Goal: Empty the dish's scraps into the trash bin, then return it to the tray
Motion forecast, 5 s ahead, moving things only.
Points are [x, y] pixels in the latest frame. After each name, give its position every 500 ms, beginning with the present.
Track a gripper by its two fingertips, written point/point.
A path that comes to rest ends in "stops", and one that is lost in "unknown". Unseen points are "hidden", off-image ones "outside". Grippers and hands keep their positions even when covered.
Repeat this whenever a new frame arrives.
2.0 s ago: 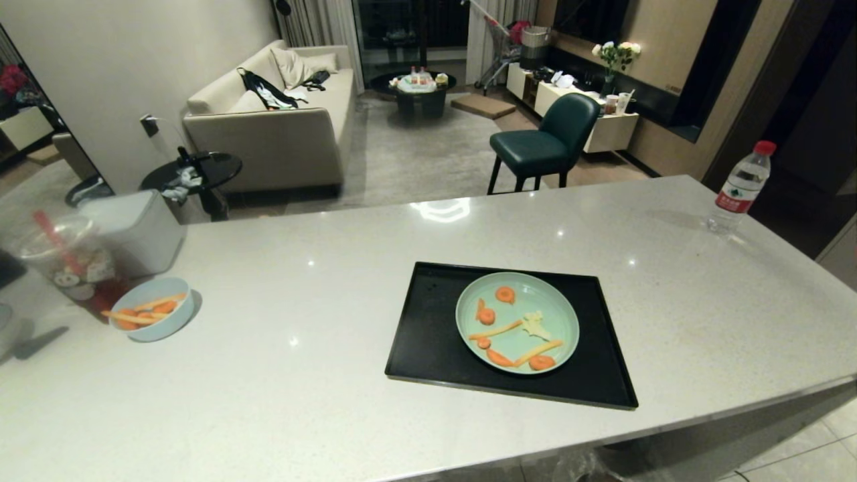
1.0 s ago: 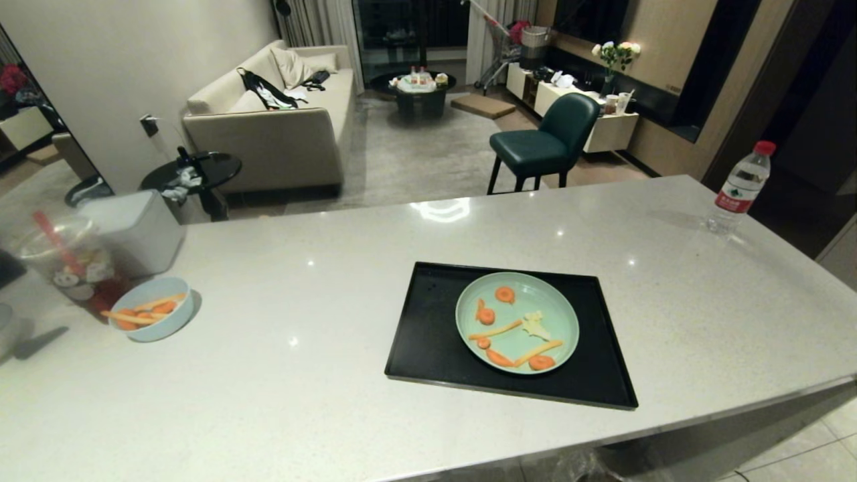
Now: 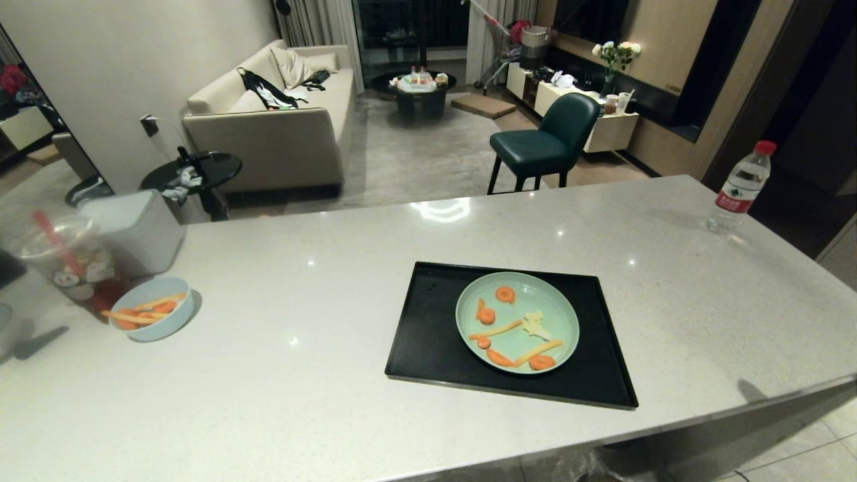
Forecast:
light green plate with vegetable scraps: [517, 323] [517, 323] [517, 323] [517, 323] [517, 323] [517, 323] [517, 323] [517, 323] [517, 323] [519, 319] [509, 307]
robot's right gripper: outside [703, 257]/[705, 258] [619, 258]/[627, 261] [567, 266]/[604, 278] [544, 279]/[591, 289] [525, 295]/[575, 301] [527, 306]/[578, 308] [534, 304]/[586, 307] [535, 300]/[580, 303] [551, 303]/[564, 304] [554, 302]/[561, 303]

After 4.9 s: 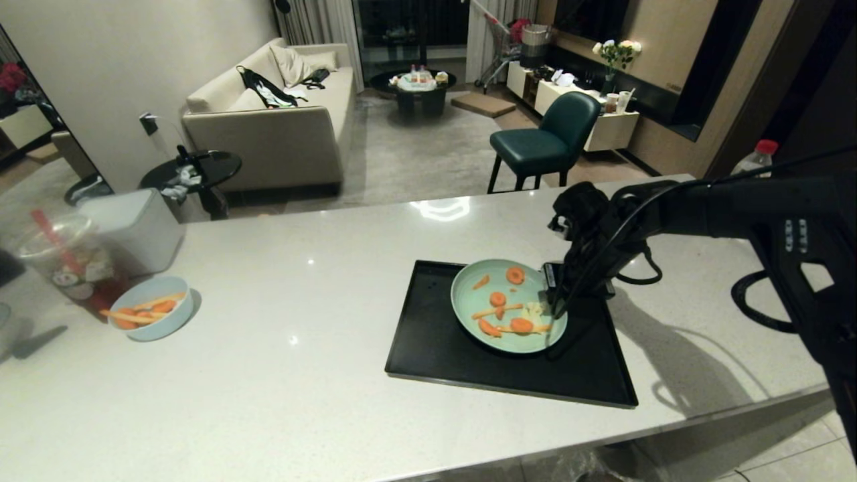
light green plate with vegetable scraps: [509, 307] [510, 309] [507, 311] [511, 322] [538, 358] [579, 410] [621, 461] [646, 481] [662, 481] [668, 481] [674, 481]
robot's right gripper: [554, 303]/[561, 303] [559, 303]/[564, 304] [562, 297]/[565, 297] [565, 307]/[568, 307] [587, 328]/[590, 328] [629, 381]/[633, 381] [702, 456]/[706, 457] outside outside outside outside

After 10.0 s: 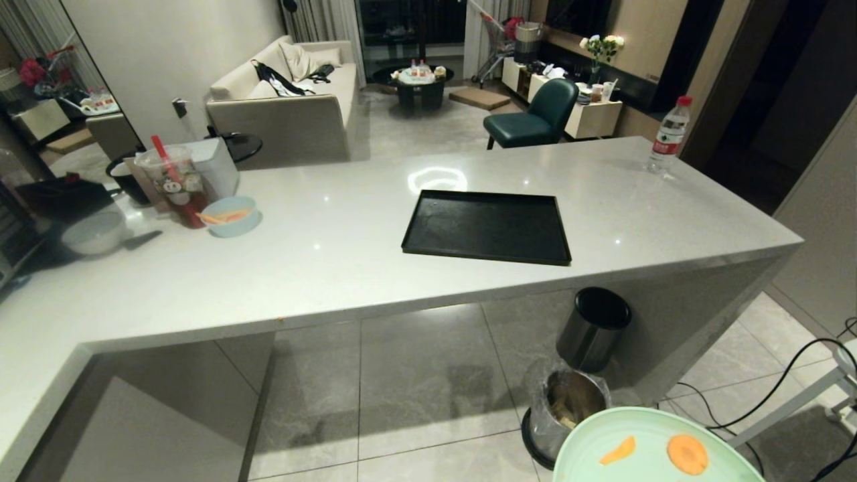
light green plate with vegetable scraps: [671, 481] [668, 481] [663, 481] [659, 481] [656, 481] [651, 481] stops

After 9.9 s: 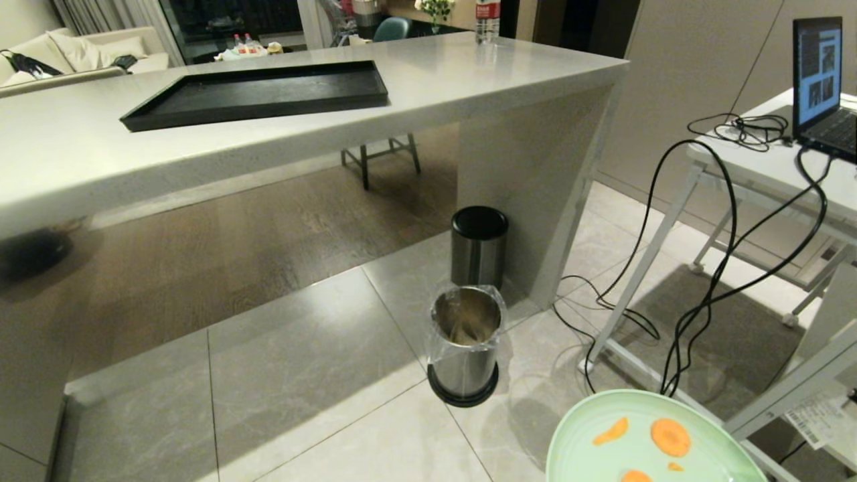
light green plate with vegetable scraps: [663, 481] [666, 481] [671, 481] [672, 481] [673, 481] [676, 481] [679, 474] [681, 459] [680, 449] [679, 437] [679, 430]
robot's right gripper: outside outside outside outside outside outside outside outside [775, 475]/[779, 476] [771, 457]/[775, 458] [769, 448]/[773, 449]

